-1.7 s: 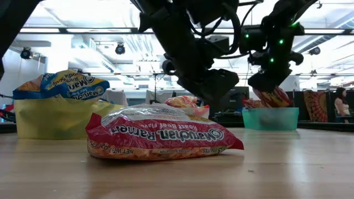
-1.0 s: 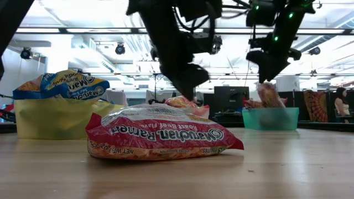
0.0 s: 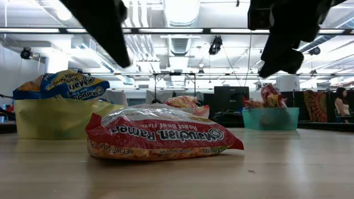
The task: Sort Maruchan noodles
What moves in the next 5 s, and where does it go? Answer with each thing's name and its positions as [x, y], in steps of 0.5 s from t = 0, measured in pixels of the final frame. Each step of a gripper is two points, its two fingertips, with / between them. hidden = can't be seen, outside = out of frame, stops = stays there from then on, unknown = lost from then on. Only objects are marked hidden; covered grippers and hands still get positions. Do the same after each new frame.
dark red roast beef ramen packet: [161, 133] [161, 133] [161, 133] [200, 132] [240, 130] [253, 130] [253, 130] [253, 130] [255, 128] [258, 126] [261, 124]
robot's left gripper: [128, 67]/[127, 64] [84, 78]/[78, 74] [71, 139]/[65, 145] [134, 132]/[140, 134] [174, 121]/[183, 120] [169, 128]/[177, 129] [204, 106]/[214, 97] [212, 99]/[223, 88] [228, 130]/[242, 123] [226, 147]/[239, 144] [226, 147]/[238, 144]
robot's right gripper: [264, 69]/[262, 83] [266, 102]/[262, 115] [257, 137]/[248, 139] [257, 137]/[248, 135] [276, 146]/[265, 142] [341, 148]/[322, 147] [277, 113]/[274, 121] [243, 105]/[243, 117] [250, 111]/[251, 127] [260, 128]/[261, 144] [262, 110]/[262, 133]

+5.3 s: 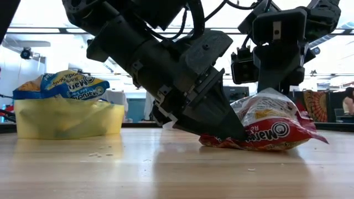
dark red roast beef ramen packet: [262, 123] [259, 121] [254, 117] [253, 123] [242, 123] [232, 126] [231, 126] [229, 125] [227, 118] [226, 108] [231, 91]
robot's left gripper: [226, 147]/[239, 144] [228, 134]/[241, 131] [226, 110]/[238, 103] [219, 94]/[229, 86] [185, 80]/[193, 76] [174, 92]/[181, 92] [165, 127]/[173, 130] [178, 136]/[186, 140] [186, 137]/[193, 139] [201, 123]/[209, 124] [212, 108]/[219, 108]
robot's right gripper: [260, 104]/[261, 128] [264, 107]/[264, 120] [262, 109]/[262, 118] [263, 113]/[263, 114] [240, 104]/[240, 104] [234, 106]/[234, 106] [265, 121]/[269, 132] [252, 133]/[262, 144] [233, 116]/[240, 131] [224, 102]/[229, 117] [220, 79]/[223, 93]

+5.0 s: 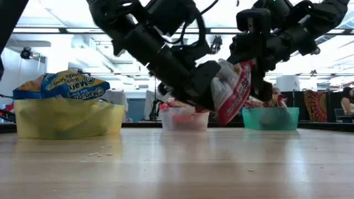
dark red roast beef ramen packet: [231, 91] [231, 77] [232, 71] [248, 73] [254, 79] [260, 85] [263, 90] [262, 95] stops
red and yellow ramen packet: [273, 102] [273, 102] [273, 102] [273, 102] [277, 103] [281, 103] [283, 103] [283, 103] [283, 103] [284, 103] [286, 103]
robot's left gripper: [212, 108]/[219, 108] [220, 86]/[226, 86] [224, 79]/[230, 78] [245, 79]/[251, 77] [258, 84]/[264, 82] [258, 85]/[264, 83] [252, 83]/[257, 82] [251, 92]/[256, 91] [251, 93]/[257, 92] stops
robot's right gripper: [220, 79]/[223, 93] [223, 70]/[227, 81] [223, 75]/[228, 82] [235, 79]/[240, 83] [247, 88]/[253, 90] [257, 90]/[264, 90] [261, 84]/[268, 83] [251, 79]/[257, 80] [247, 92]/[253, 92] [253, 92]/[259, 92] [259, 94]/[264, 93]

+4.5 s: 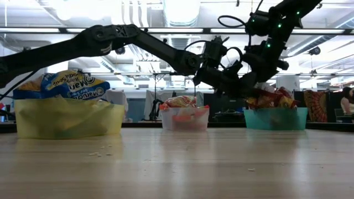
robot's left gripper: [252, 95]/[257, 94] [251, 95]/[257, 93] [251, 94]/[257, 92] [251, 91]/[256, 90] [251, 91]/[256, 90] [244, 102]/[249, 101] [208, 91]/[211, 91] [164, 79]/[167, 78] [117, 83]/[121, 82] [100, 92]/[104, 92] [103, 90]/[107, 89]
robot's right gripper: [253, 92]/[259, 92] [259, 94]/[264, 93] [262, 94]/[262, 94] [268, 92]/[268, 92] [271, 83]/[271, 83] [263, 79]/[264, 79] [251, 77]/[253, 77] [243, 85]/[245, 85] [243, 90]/[244, 90] [245, 92]/[247, 92] [245, 92]/[247, 92]

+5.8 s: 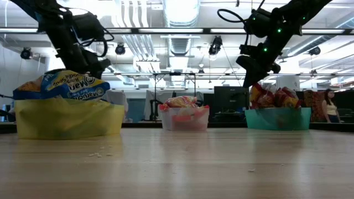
orange ramen packet: hidden hidden [105, 122] [109, 122] [117, 119] [131, 103] [152, 90] [174, 85] [180, 94] [181, 98] [181, 94]
robot's left gripper: [86, 98]/[100, 95] [84, 115]/[107, 108] [89, 127]/[113, 119] [99, 129]/[117, 123] [116, 122]/[122, 120] [132, 107]/[135, 105] [157, 87]/[160, 85] [177, 83]/[180, 81] [183, 95]/[186, 93] [183, 99]/[186, 97] [179, 91]/[188, 85]

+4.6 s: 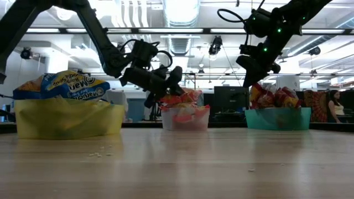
robot's left gripper: [183, 100]/[187, 97] [178, 86]/[187, 79] [177, 92]/[186, 84] [185, 94]/[192, 83] [177, 99]/[185, 90] [163, 97]/[172, 90] [125, 98]/[137, 96] [95, 100]/[111, 104] [82, 109]/[98, 114] [80, 118]/[95, 124] [89, 126]/[104, 127]

